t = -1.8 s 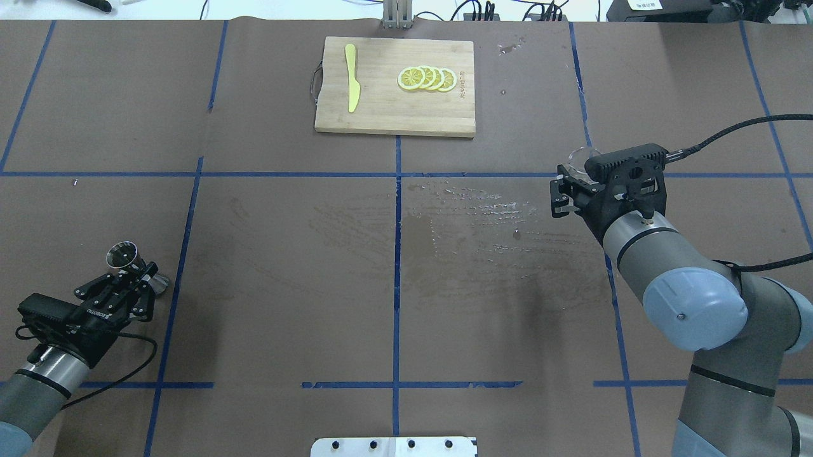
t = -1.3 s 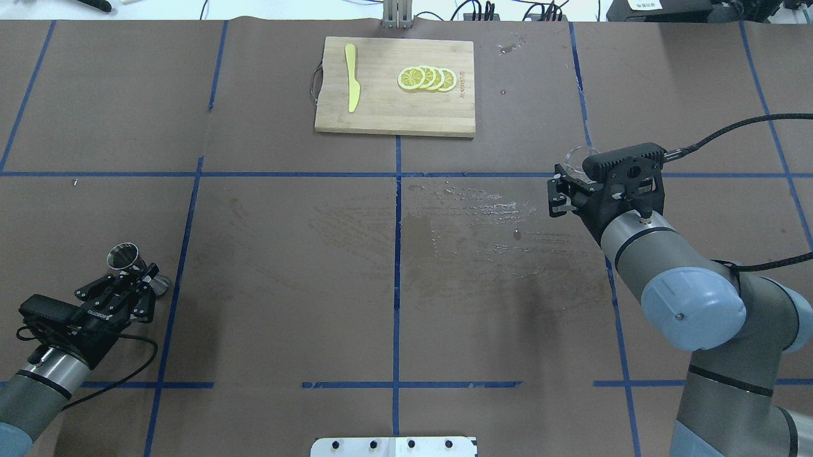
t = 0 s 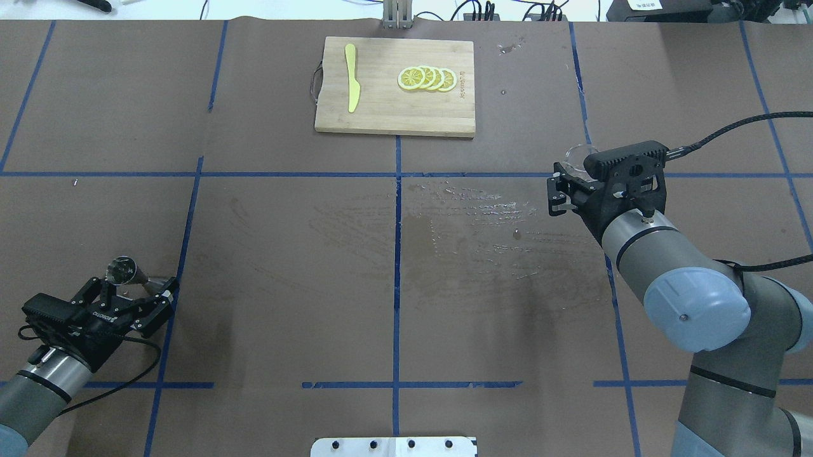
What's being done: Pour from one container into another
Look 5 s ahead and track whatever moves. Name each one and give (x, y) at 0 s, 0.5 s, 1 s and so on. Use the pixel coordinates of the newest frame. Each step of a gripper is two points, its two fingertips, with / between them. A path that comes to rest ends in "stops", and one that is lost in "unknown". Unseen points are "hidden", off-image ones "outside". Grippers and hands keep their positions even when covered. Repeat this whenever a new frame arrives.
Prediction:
small clear glass cup: (578, 164) (577, 163) (577, 163) (577, 163) (577, 163) (575, 167) (570, 190) (567, 232) (586, 246) (612, 252) (632, 258)
robot's left gripper: (137, 266)/(176, 279) (138, 273)/(179, 289) (125, 278)/(168, 296) (130, 294)/(173, 316) (98, 301)/(141, 323) (45, 274)/(90, 297) outside/(32, 268) outside outside stops
robot's right gripper: (554, 152)/(585, 144) (552, 151)/(583, 143) (552, 151)/(583, 143) (552, 151)/(582, 143) (551, 150)/(582, 142) (550, 153)/(581, 146) (540, 181)/(570, 175) (541, 216)/(570, 212) (554, 224)/(580, 223) (581, 229)/(606, 227) (608, 235)/(632, 233)

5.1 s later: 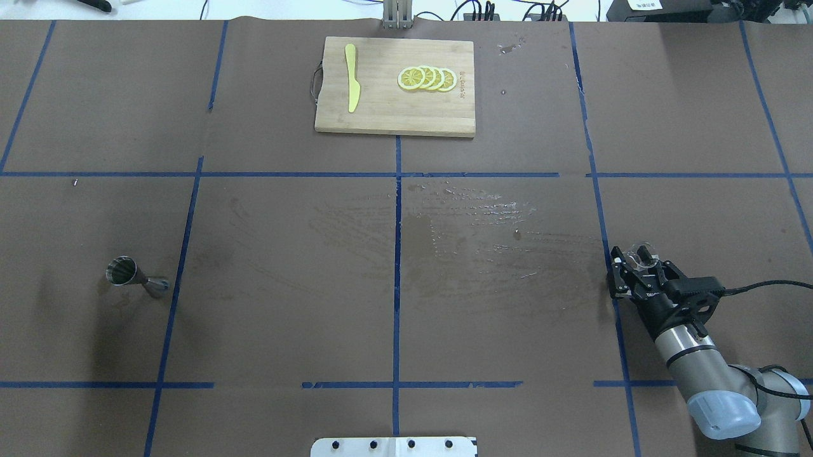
robot's right gripper: (612, 235)/(635, 233) (609, 236)/(638, 234) (602, 239)/(645, 234) (624, 239)/(669, 232) (652, 236)/(699, 228) (702, 195)/(749, 186) (791, 144)/outside outside outside outside outside

